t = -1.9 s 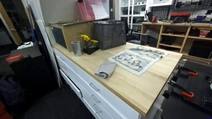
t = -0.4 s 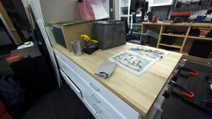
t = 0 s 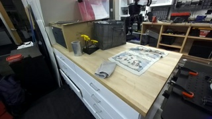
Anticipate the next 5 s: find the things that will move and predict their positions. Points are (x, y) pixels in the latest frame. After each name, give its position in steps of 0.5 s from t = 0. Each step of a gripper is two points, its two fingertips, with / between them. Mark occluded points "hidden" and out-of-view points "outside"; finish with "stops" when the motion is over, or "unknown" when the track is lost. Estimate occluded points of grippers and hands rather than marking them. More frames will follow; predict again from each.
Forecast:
gripper: (138, 30)/(131, 33) (135, 39)/(129, 43) (131, 47)/(126, 52) (131, 49)/(126, 53) (128, 58)/(123, 62) (127, 65)/(122, 70) (127, 67)/(122, 72) (132, 65)/(127, 71) (131, 66)/(128, 69) (128, 67)/(128, 67) (125, 63)/(125, 63)

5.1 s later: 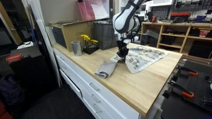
patterned towel: (139, 58) (139, 57) (141, 56) (143, 56) (145, 55) (148, 53) (151, 51) (151, 50) (149, 53) stops
gripper: (124, 61)/(124, 62) (127, 58)/(127, 58) (135, 57)/(134, 57) (143, 55)/(142, 55) (150, 50)/(149, 50) (158, 43)/(157, 43) (161, 39)/(161, 39) (160, 35)/(160, 36) (164, 35)/(161, 37) (158, 36)/(151, 42) (151, 50)/(143, 55)

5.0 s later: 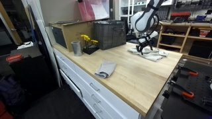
patterned towel: (148, 53) (148, 53) (148, 53) (148, 53) (148, 53) (148, 54) (145, 56) (138, 60) (135, 61) stops
gripper: (151, 50)/(143, 55) (150, 53)/(141, 57) (151, 56)/(143, 59) (154, 55)/(146, 60) (156, 57)/(151, 60) (153, 59)/(153, 59) (141, 63)/(141, 63) (123, 65)/(123, 65) (119, 60)/(115, 62) (128, 54)/(121, 56) (136, 55)/(129, 56)

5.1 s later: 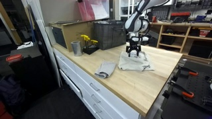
gripper: (137, 56)/(130, 57) (138, 59)/(131, 59) (137, 59)/(135, 59) (139, 57)/(138, 57) (139, 57)/(136, 57) (139, 58)/(139, 59) (139, 57)/(139, 57) (142, 51)/(142, 51) (146, 47)/(145, 47) (148, 46)/(144, 47) (143, 49)/(134, 52)

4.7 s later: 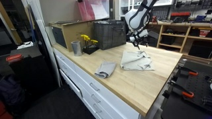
gripper: (146, 47)/(140, 49) (144, 51)/(134, 54) (145, 54)/(136, 57) (147, 51)/(139, 56) (147, 53)/(139, 58) (149, 53)/(141, 59) (152, 51)/(145, 57) (155, 47)/(149, 54) (160, 43)/(154, 51) (159, 42)/(153, 49) (151, 47)/(142, 52)

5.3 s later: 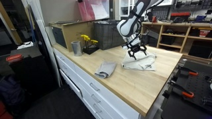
gripper: (146, 55)/(136, 59) (140, 64)/(130, 65) (140, 64)/(129, 63) (148, 68)/(137, 68) (154, 67)/(142, 68) (157, 67)/(145, 69) (164, 67)/(151, 69) (168, 66)/(158, 69) (166, 63)/(153, 66) (154, 54)/(143, 56) (151, 53)/(141, 55)

